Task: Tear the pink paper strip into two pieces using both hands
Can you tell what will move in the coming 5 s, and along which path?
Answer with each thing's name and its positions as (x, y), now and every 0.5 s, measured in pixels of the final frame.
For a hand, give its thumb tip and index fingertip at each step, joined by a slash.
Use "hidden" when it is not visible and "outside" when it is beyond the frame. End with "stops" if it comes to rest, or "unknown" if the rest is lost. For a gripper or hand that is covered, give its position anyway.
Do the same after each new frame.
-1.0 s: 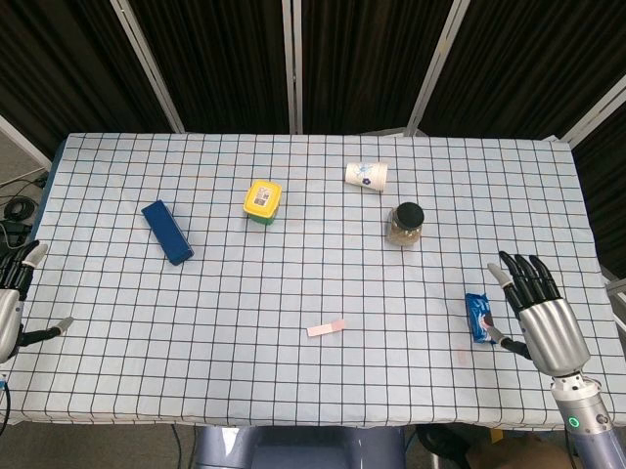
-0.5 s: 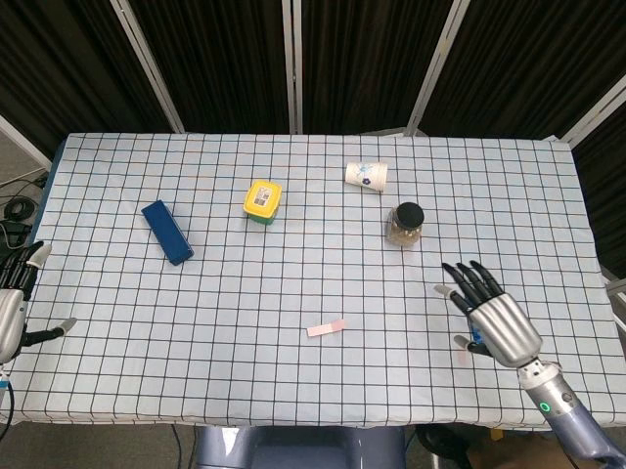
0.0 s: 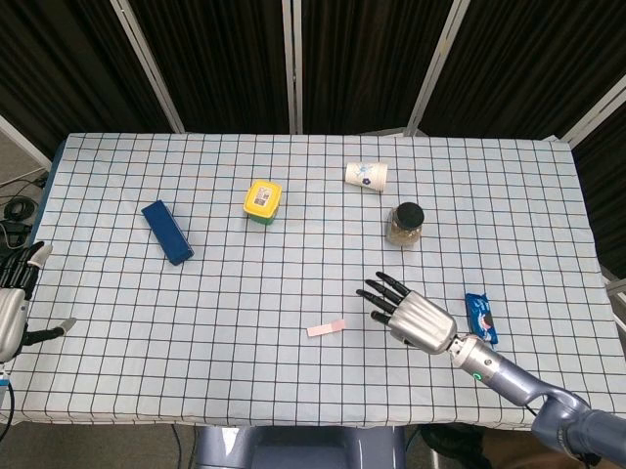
pink paper strip: (322, 329) (322, 329) (322, 329) (322, 329) (322, 329) (322, 329) (323, 329) (327, 327) (326, 313) (323, 292) (311, 281)
pink paper strip: (334, 326) (334, 326) (334, 326) (334, 326) (334, 326) (334, 326) (335, 327) (339, 326) (338, 314) hidden (319, 276)
left robot hand: (75, 320)/(51, 245) (74, 320)/(50, 245) (73, 320)/(49, 246) (73, 320)/(49, 247) (74, 320)/(50, 247) (74, 320)/(52, 248) (74, 320)/(52, 247) (76, 321)/(54, 249) (90, 321)/(74, 247) (156, 309)/(157, 262) (239, 298)/(244, 262)
right robot hand: (391, 332)/(377, 320) (363, 330)/(354, 323) (350, 330)/(342, 324) (346, 330)/(338, 324) (344, 330)/(337, 325) (343, 330)/(337, 326) (342, 329)/(338, 326) (342, 328)/(338, 324) (340, 317)/(336, 313) (329, 294)/(325, 290) (320, 279)/(317, 276)

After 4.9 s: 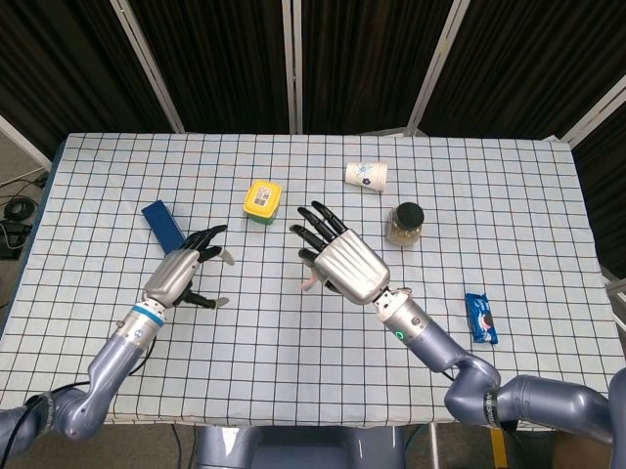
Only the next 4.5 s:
pink paper strip: (311, 281) (310, 281) (306, 282) (304, 282) (303, 280) (303, 279) (283, 277) (253, 277) (228, 283) (228, 283)
pink paper strip: (319, 276) (318, 276) (314, 277) (313, 279) (313, 279) (316, 278) (338, 276) (362, 272) (349, 285) (331, 300)
left robot hand: (228, 300)/(233, 263) (271, 293)/(276, 259) (293, 295)/(294, 265) (304, 292)/(303, 273) (301, 284)/(301, 276) (301, 282)/(301, 277) (285, 280)/(285, 275) (252, 281)/(252, 268) (210, 294)/(207, 228) (155, 281)/(142, 208)
right robot hand: (320, 278)/(317, 276) (319, 280)/(316, 276) (316, 280)/(313, 277) (315, 284)/(312, 280) (317, 283)/(314, 279) (320, 282)/(317, 278) (340, 279)/(338, 275) (370, 276)/(365, 265) (392, 299)/(366, 244) (437, 307)/(421, 239)

